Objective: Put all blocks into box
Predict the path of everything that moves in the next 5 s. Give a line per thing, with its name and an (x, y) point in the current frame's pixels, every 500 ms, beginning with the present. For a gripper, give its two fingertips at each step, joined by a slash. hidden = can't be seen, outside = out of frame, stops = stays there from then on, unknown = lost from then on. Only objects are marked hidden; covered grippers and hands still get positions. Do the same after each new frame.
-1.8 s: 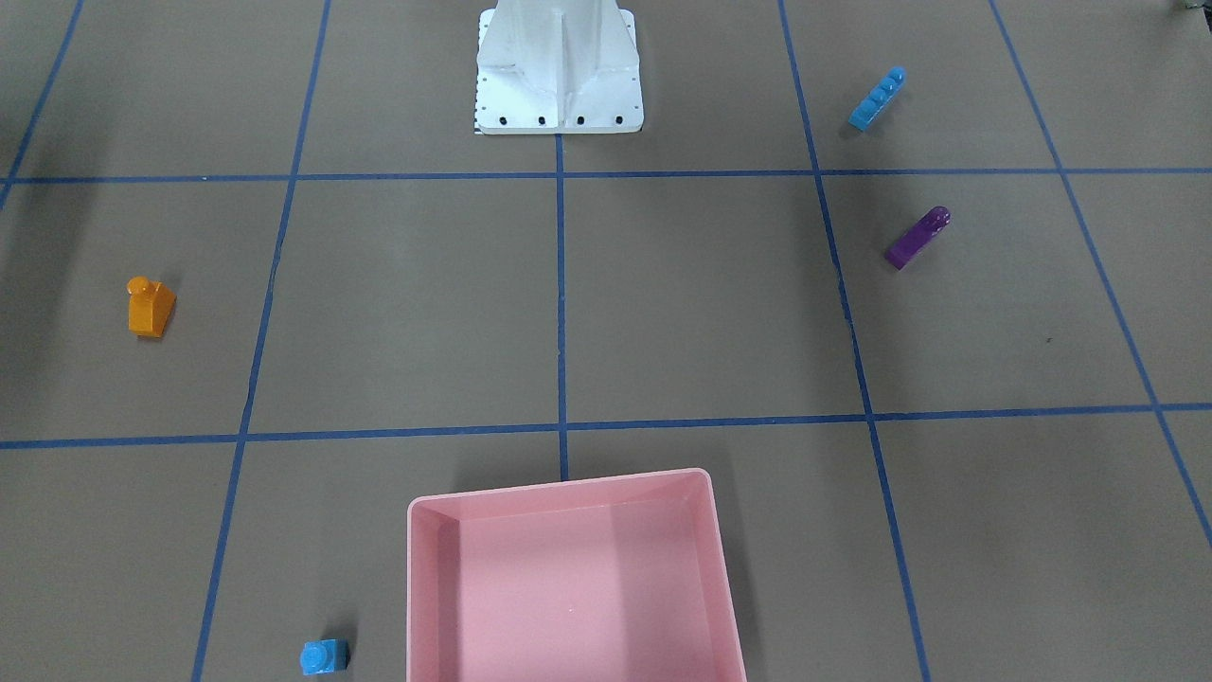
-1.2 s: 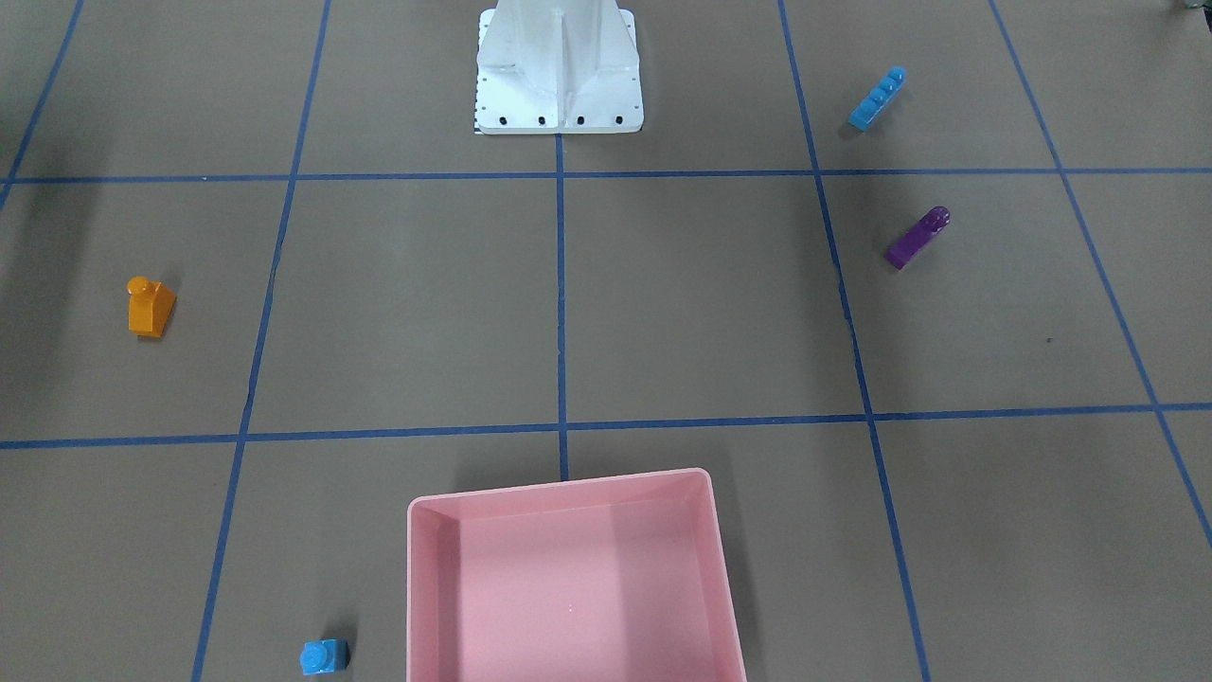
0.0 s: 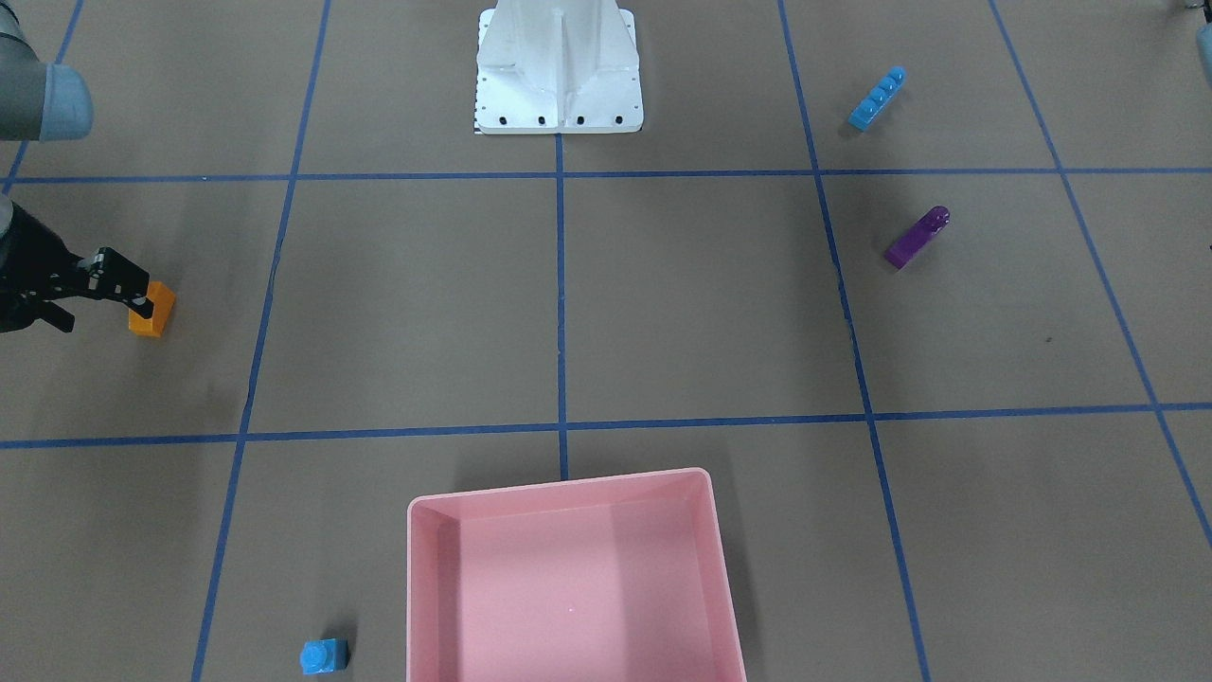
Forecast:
orange block: (150, 307) (150, 307) (150, 307) (146, 309) (130, 318) (114, 327) (170, 344) (249, 363) (321, 387) (370, 407) (416, 441)
robot's left gripper: outside outside outside outside/(1210, 255) (1193, 280)/(1120, 257) (1068, 274)/(1006, 244) (988, 264)/(931, 230) (957, 260)/(903, 227) (950, 252)/(900, 220) (931, 242)/(894, 219) (908, 216)/(888, 206)
robot's right gripper: (151, 314)/(77, 327) (166, 301)/(97, 310) (184, 301)/(118, 309) (167, 304)/(137, 307) (113, 302)/(86, 305) (121, 315)/(93, 323) (209, 335)/(177, 345) (278, 349)/(244, 360) (350, 374)/(315, 385) (406, 395)/(370, 406) (456, 435)/(419, 445)

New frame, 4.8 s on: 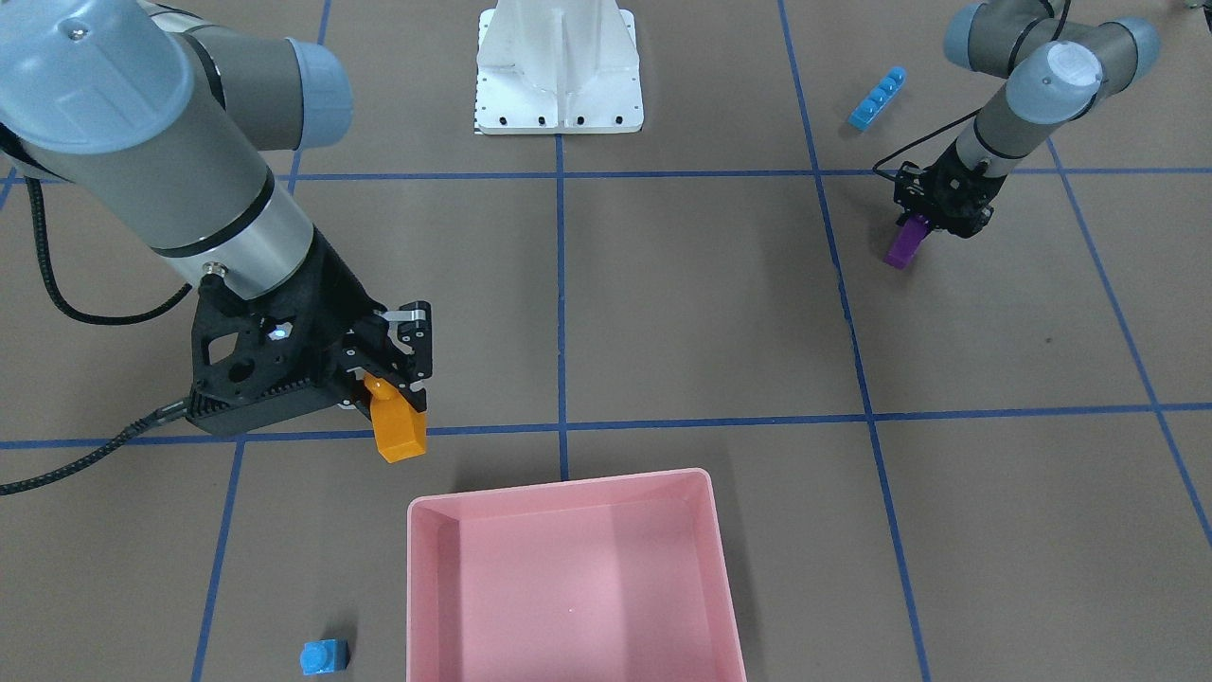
orange block: (396, 419) (451, 481) (507, 543) (563, 604) (565, 600) stops
purple block: (913, 237) (900, 243) (887, 249) (873, 256) (819, 310) (762, 370) (686, 505) (653, 566) (641, 591) (630, 603) (621, 600)
robot's left gripper: (917, 227)/(897, 216) (892, 207)/(872, 197) (884, 234)/(861, 225) (879, 249)/(854, 240) (847, 272)/(820, 263) (765, 351)/(735, 345) (686, 480)/(652, 480) (645, 555)/(612, 558) (635, 571)/(603, 576) (638, 574)/(607, 579) (649, 567)/(599, 575)
robot's right gripper: (437, 416)/(401, 426) (500, 496)/(463, 507) (548, 585)/(512, 596) (574, 590)/(535, 602) (595, 574)/(502, 602) (479, 526)/(369, 547) (276, 510)/(153, 540) (176, 529)/(58, 566) (193, 551)/(87, 590) (280, 587)/(184, 620) (357, 628)/(266, 651)

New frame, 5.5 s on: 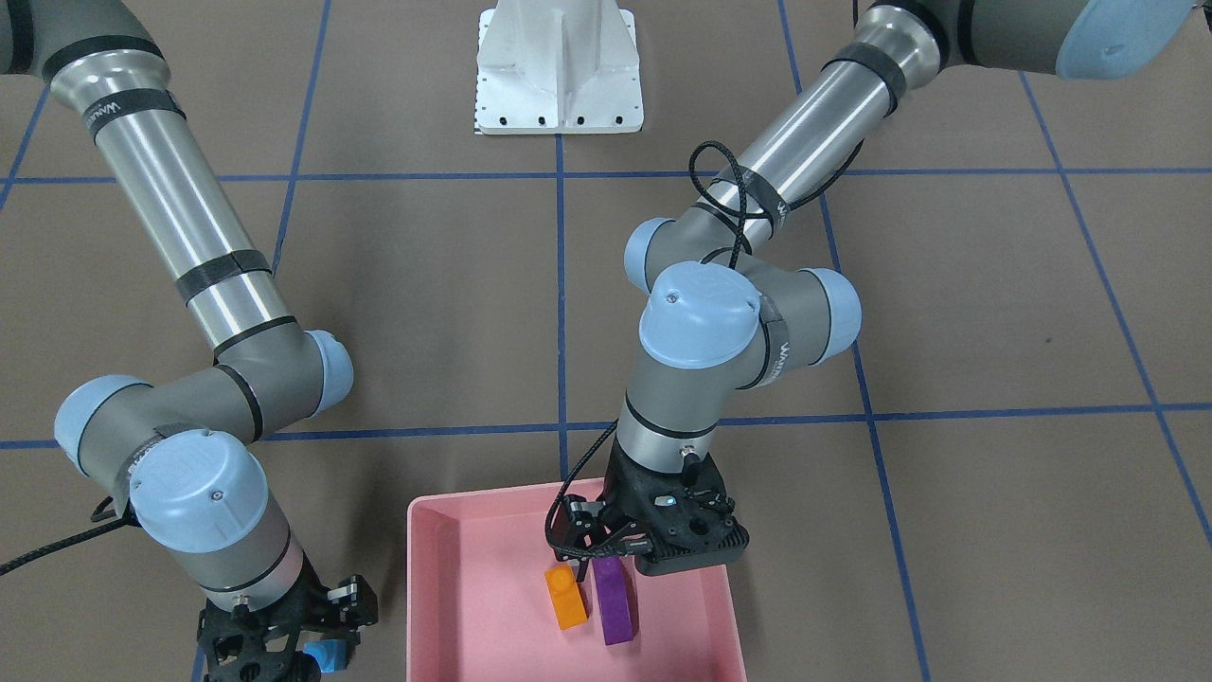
small blue block: (324, 657) (324, 657) (324, 657) (326, 659) (329, 663) (345, 663) (389, 656) (432, 649) (465, 637) (496, 624) (515, 616)
robot's left gripper: (663, 560)/(582, 573) (659, 559)/(577, 571) (655, 559)/(571, 570) (653, 559)/(569, 570) (648, 557)/(563, 567) (637, 547)/(551, 555) (654, 496)/(566, 504) (837, 367)/(752, 364) (963, 252)/(882, 244) (1015, 192)/(938, 182) (1008, 153)/(940, 134)
robot's right gripper: (354, 637)/(268, 658) (340, 641)/(262, 659) (341, 645)/(289, 658) (344, 642)/(291, 655) (339, 648)/(307, 656) (338, 678)/outside outside (437, 635)/(398, 647) (514, 609)/(481, 620) (546, 596)/(472, 619) (547, 579)/(453, 603)

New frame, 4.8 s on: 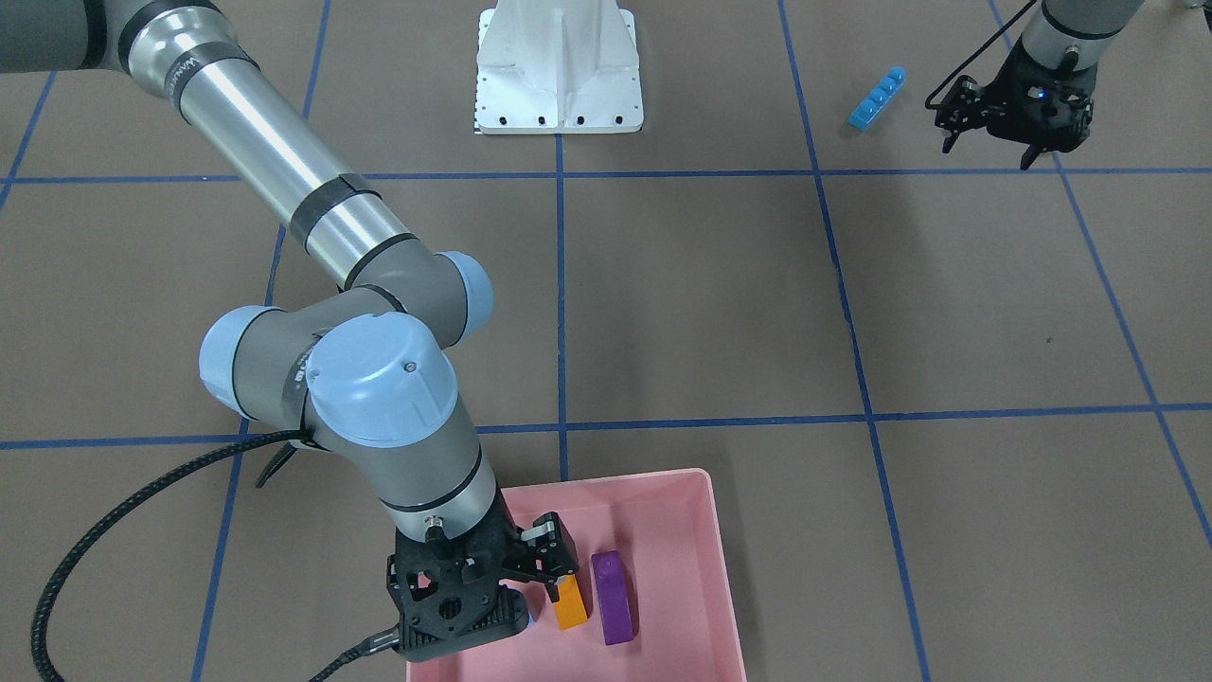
long blue block: (877, 98) (877, 98) (877, 98) (877, 98) (877, 98) (877, 98) (876, 98) (874, 98) (862, 90) (842, 75) (836, 111)
robot's left gripper: (1020, 167)/(948, 151) (975, 130)/(916, 105) (925, 95)/(875, 66) (911, 85)/(863, 59) (903, 103)/(855, 78) (900, 107)/(854, 82) (900, 108)/(856, 84) (893, 107)/(860, 90) (872, 103)/(855, 95) (851, 78)/(832, 70) (817, 88)/(796, 80)
robot's right gripper: (550, 593)/(459, 618) (513, 532)/(410, 551) (339, 489)/(235, 508) (243, 465)/(141, 488) (178, 429)/(83, 451) (135, 422)/(41, 445) (119, 421)/(25, 445) (116, 421)/(23, 445) (100, 425)/(5, 450) (41, 423)/outside outside

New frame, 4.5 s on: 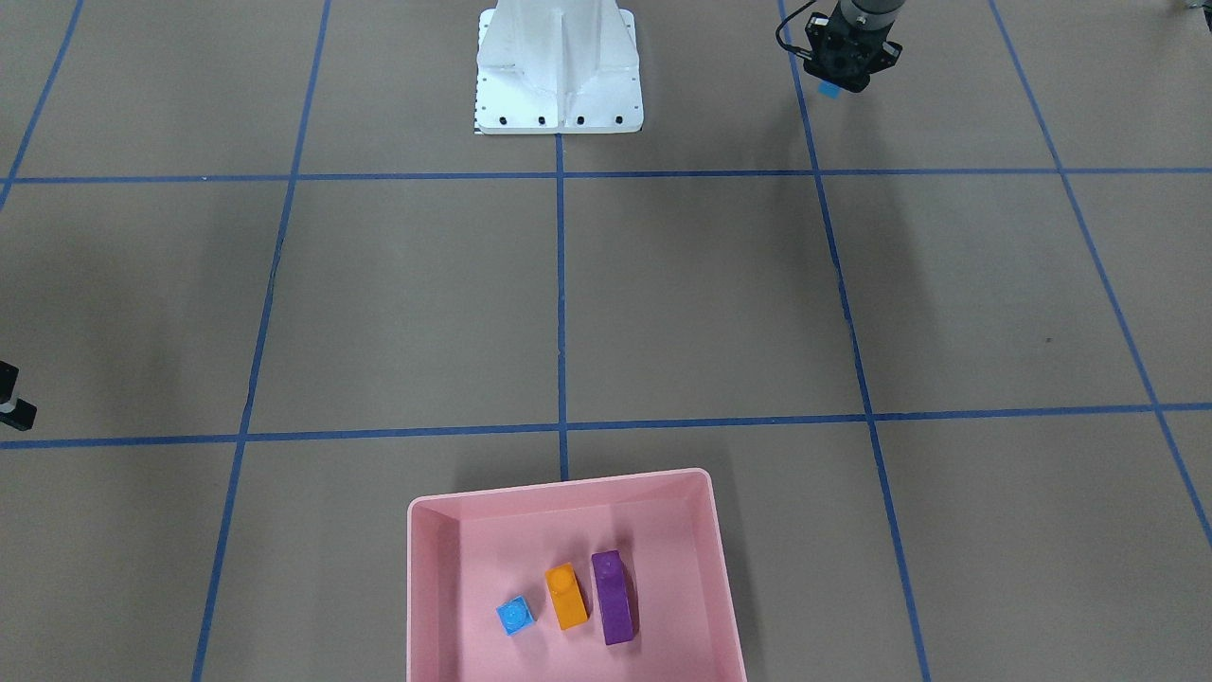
long blue block: (841, 74) (836, 115) (831, 155) (826, 196) (791, 249) (751, 306) (707, 364) (662, 456) (629, 523) (624, 523) (617, 542)
robot's left gripper: (847, 75)/(828, 67) (815, 93)/(794, 85) (812, 142)/(790, 134) (834, 207)/(809, 199) (799, 269)/(771, 261) (777, 302)/(749, 294) (723, 367)/(692, 359) (675, 467)/(641, 461) (645, 524)/(610, 518) (638, 522)/(604, 516) (626, 519)/(593, 513)
robot's right gripper: (32, 422)/outside outside outside outside outside outside outside outside outside outside outside

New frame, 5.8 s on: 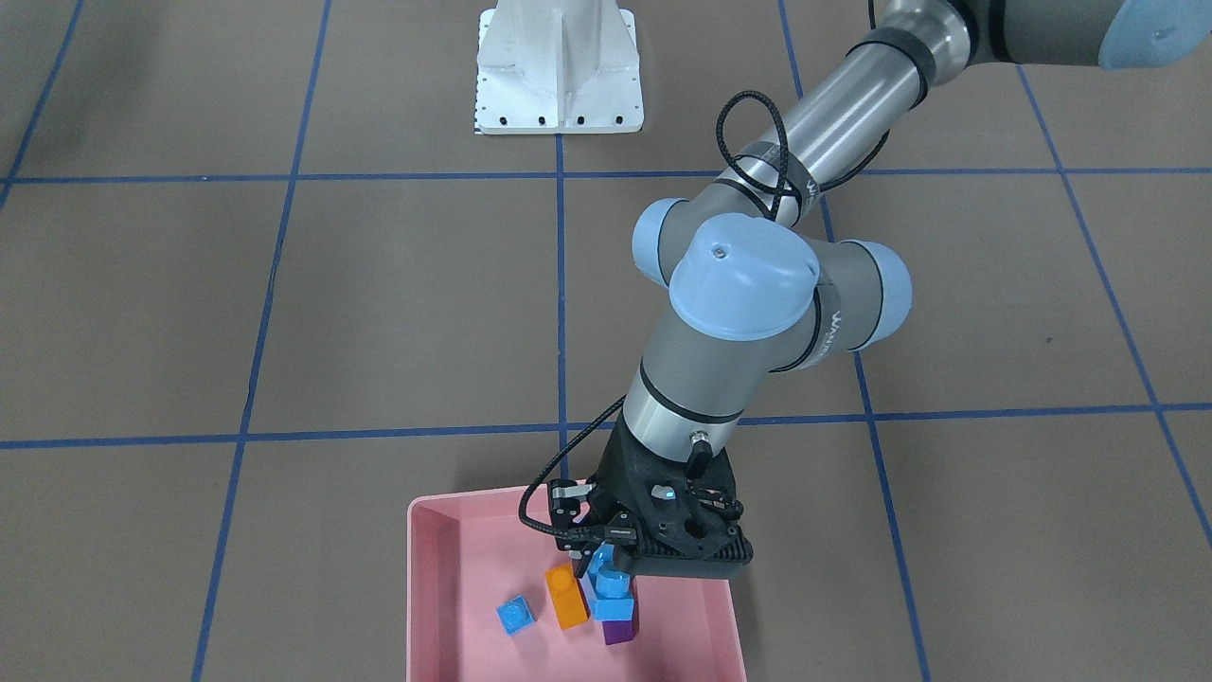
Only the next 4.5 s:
orange block: (566, 595) (549, 607) (532, 619) (528, 621) (528, 621) (530, 634) (531, 648) (532, 661) stops
purple block: (612, 597) (623, 590) (634, 583) stops
small blue block: (515, 616) (493, 627) (470, 638) stops
green block: hidden hidden hidden hidden (186, 493) (290, 509) (409, 529) (515, 546) stops
robot's left gripper: (622, 570)/(581, 568) (642, 556)/(545, 551) (747, 515)/(656, 515) (956, 455)/(875, 466) (1127, 413)/(1042, 419) (1201, 385)/(1113, 384) outside/(1149, 380) outside/(1144, 385) outside/(1155, 383) outside/(1190, 363)
robot's right gripper: outside outside outside outside (143, 477)/(98, 489) (453, 559)/(412, 570) (542, 563)/(508, 574) (575, 540)/(480, 569) (420, 491)/(296, 515) (106, 431)/outside

